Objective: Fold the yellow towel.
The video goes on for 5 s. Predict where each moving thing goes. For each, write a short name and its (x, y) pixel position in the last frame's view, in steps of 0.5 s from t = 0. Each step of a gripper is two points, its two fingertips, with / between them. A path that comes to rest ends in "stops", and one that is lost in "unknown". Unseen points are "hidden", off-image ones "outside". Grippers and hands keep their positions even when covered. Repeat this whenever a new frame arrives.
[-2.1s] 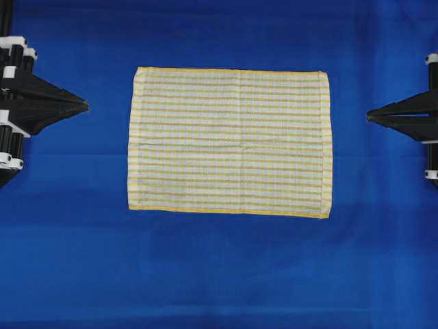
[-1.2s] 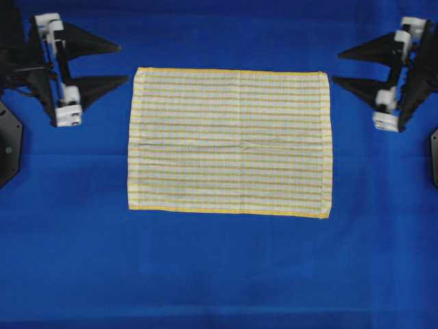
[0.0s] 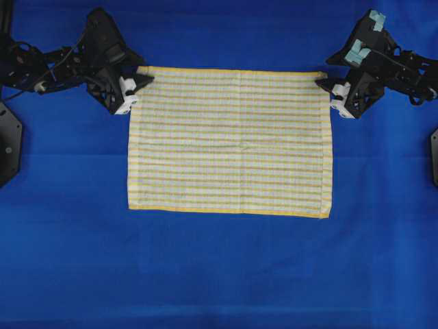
yellow checked towel: (230, 142) (230, 140) (229, 136) (229, 139) (228, 157) (228, 169) stops
robot's left gripper: (141, 61)/(151, 78) (146, 67)/(148, 72) (144, 61)/(146, 66) (144, 72)/(146, 77) (139, 127)/(140, 133) (135, 174)/(134, 180) (138, 178)/(138, 183) (137, 163)/(136, 199) (142, 135)/(143, 169) (141, 111)/(147, 143) (145, 119)/(149, 146)
robot's right gripper: (314, 81)/(330, 59) (318, 78)/(322, 73) (319, 68)/(323, 62) (319, 75)/(322, 70) (318, 129)/(320, 123) (320, 171)/(321, 164) (321, 181)/(322, 175) (316, 203)/(321, 165) (317, 166)/(326, 132) (317, 145)/(330, 114) (315, 150)/(327, 122)

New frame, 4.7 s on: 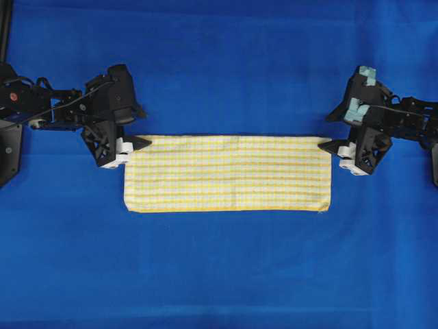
yellow checked towel: (227, 173) (227, 172) (228, 166) (235, 148) (243, 130) (259, 112) (274, 112) (274, 112) (264, 121) (254, 125) (248, 127)
robot's left gripper: (143, 113)/(148, 144) (146, 132)/(148, 142) (143, 132)/(143, 135) (147, 122)/(147, 126) (179, 170)/(179, 175) (249, 188)/(249, 192) (282, 199)/(282, 203) (286, 203)/(287, 208) (274, 207)/(274, 211) (244, 211)/(244, 215) (231, 213)/(231, 217)
robot's right gripper: (317, 146)/(330, 116) (319, 146)/(324, 132) (322, 134)/(324, 128) (330, 117)/(331, 111) (303, 53)/(307, 48) (280, 16)/(283, 11) (272, 1)/outside (270, 0)/outside (262, 3)/outside (240, 10)/(243, 5) (232, 15)/(235, 9)

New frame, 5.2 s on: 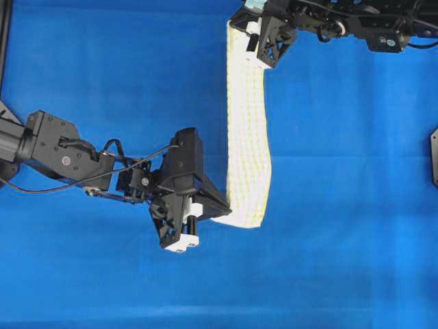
yellow checked towel: (247, 127) (235, 127) (228, 127) (228, 127) (228, 127) (228, 127) (228, 127) (228, 127) (226, 126) (227, 122) (228, 120)
robot's left gripper: (229, 213)/(229, 217) (223, 220)/(222, 242) (216, 205)/(216, 230) (194, 151)/(195, 175) (165, 91)/(170, 114) (171, 74)/(177, 97) (193, 24)/(207, 53) (198, 15)/(214, 42) (203, 23)/(214, 41) (208, 32)/(211, 35) (208, 24)/(210, 28)
robot's right gripper: (232, 16)/(235, 10) (225, 26)/outside (223, 27)/outside (247, 32)/outside (275, 81)/(287, 44) (273, 69)/(288, 34) (264, 41)/(284, 14) (253, 45)/(275, 23) (251, 43)/(270, 26) (253, 37)/(258, 32) (253, 23)/(258, 18)

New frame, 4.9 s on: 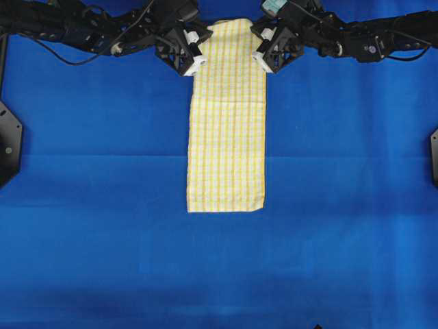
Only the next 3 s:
yellow checked towel: (228, 118) (228, 129) (227, 141) (227, 151) (227, 160) stops
robot's left gripper: (208, 28)/(210, 31) (205, 31)/(208, 35) (200, 77)/(202, 81) (204, 138)/(205, 143) (201, 171)/(201, 176) (197, 172)/(197, 177) (197, 157)/(198, 191)
robot's right gripper: (253, 26)/(258, 21) (253, 25)/(258, 20) (253, 73)/(257, 67) (252, 136)/(255, 129) (252, 160)/(254, 153) (250, 167)/(252, 160) (245, 184)/(256, 146)

